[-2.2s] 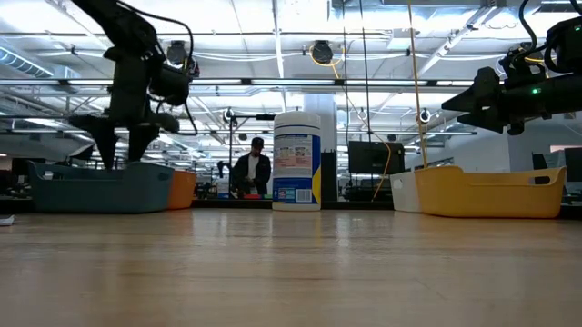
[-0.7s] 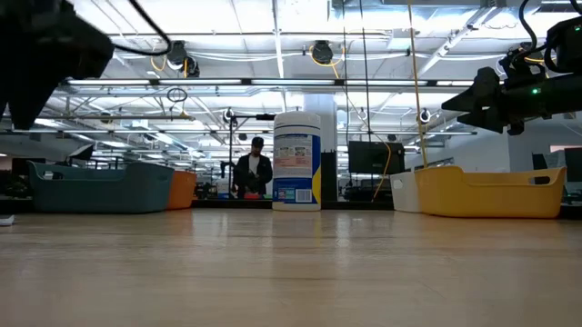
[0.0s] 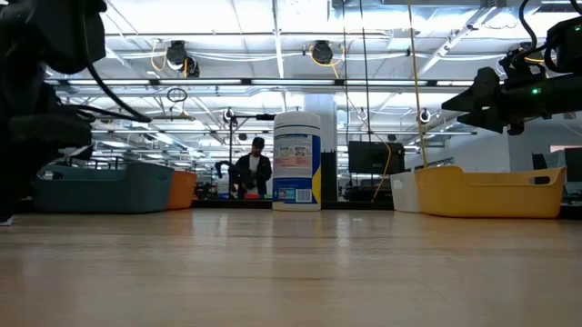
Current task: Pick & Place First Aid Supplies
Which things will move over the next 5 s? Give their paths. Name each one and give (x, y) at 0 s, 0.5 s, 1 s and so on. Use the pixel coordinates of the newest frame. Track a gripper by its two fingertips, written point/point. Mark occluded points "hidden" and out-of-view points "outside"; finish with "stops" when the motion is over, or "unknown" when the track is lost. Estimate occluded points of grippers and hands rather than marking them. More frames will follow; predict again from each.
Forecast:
white first aid packet: (3, 221) (5, 218) (10, 184) (16, 139) (64, 139) (97, 163) hidden hidden hidden hidden hidden
robot's left gripper: outside outside outside (26, 140)/(26, 140) (84, 146)/(85, 146) (99, 166)/(99, 166) (112, 186)/(112, 186) (103, 185)/(121, 184) (97, 160)/(121, 157) (59, 147)/(86, 144) outside/(2, 136)

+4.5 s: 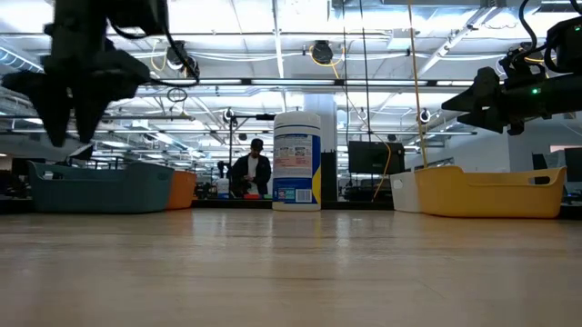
robot's left gripper: (59, 147)/(86, 144) outside/(2, 136) outside outside outside outside outside outside outside outside outside

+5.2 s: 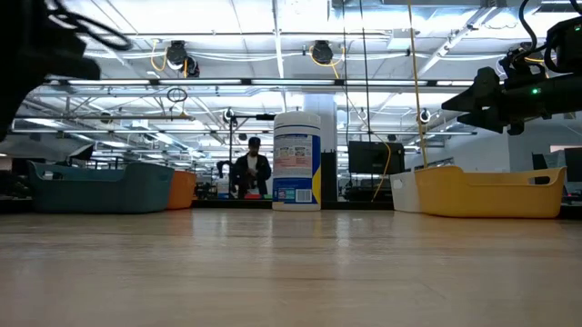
flat wrapped adhesive bandage: hidden (75, 133) (118, 145) hidden hidden hidden hidden hidden hidden hidden hidden
robot's left gripper: outside (80, 127)/(80, 127) (123, 143)/(123, 143) (119, 175)/(120, 175) (110, 172)/(128, 177) (109, 153)/(141, 155) (79, 132)/(120, 133) outside outside outside outside

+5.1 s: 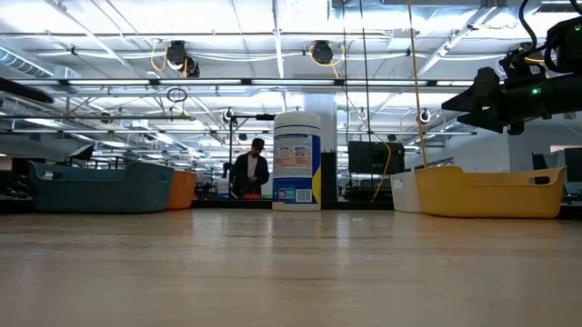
beige bandage packet: hidden hidden hidden hidden (57, 110) (85, 134) (110, 161) hidden hidden hidden hidden
robot's left gripper: outside outside outside outside (69, 113)/(69, 113) (100, 134)/(100, 134) (111, 164)/(111, 164) (116, 174)/(120, 174) (109, 164)/(134, 165) (108, 147)/(136, 147) (52, 127)/(84, 124)

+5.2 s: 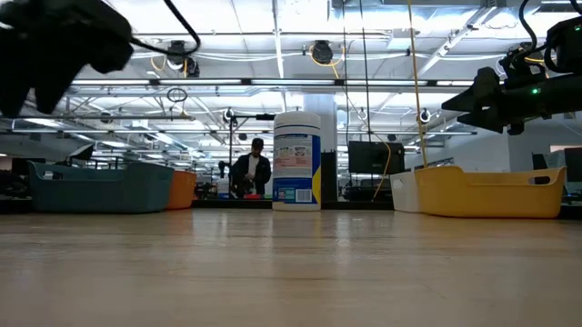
small gray-white sachet: hidden hidden hidden hidden hidden hidden hidden (101, 128) (105, 144) hidden hidden
robot's left gripper: (7, 116)/(43, 113) outside outside outside outside outside outside (109, 135)/(109, 134) (111, 151)/(112, 151) (113, 180)/(116, 180) (112, 174)/(133, 173)

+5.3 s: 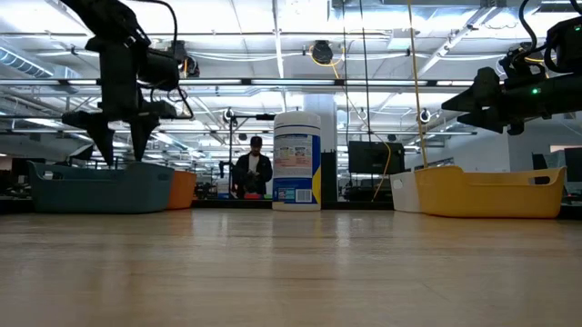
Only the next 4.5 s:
robot's left gripper: (112, 167)/(139, 163) (106, 148)/(136, 140) outside/(29, 110) outside outside outside outside outside outside outside

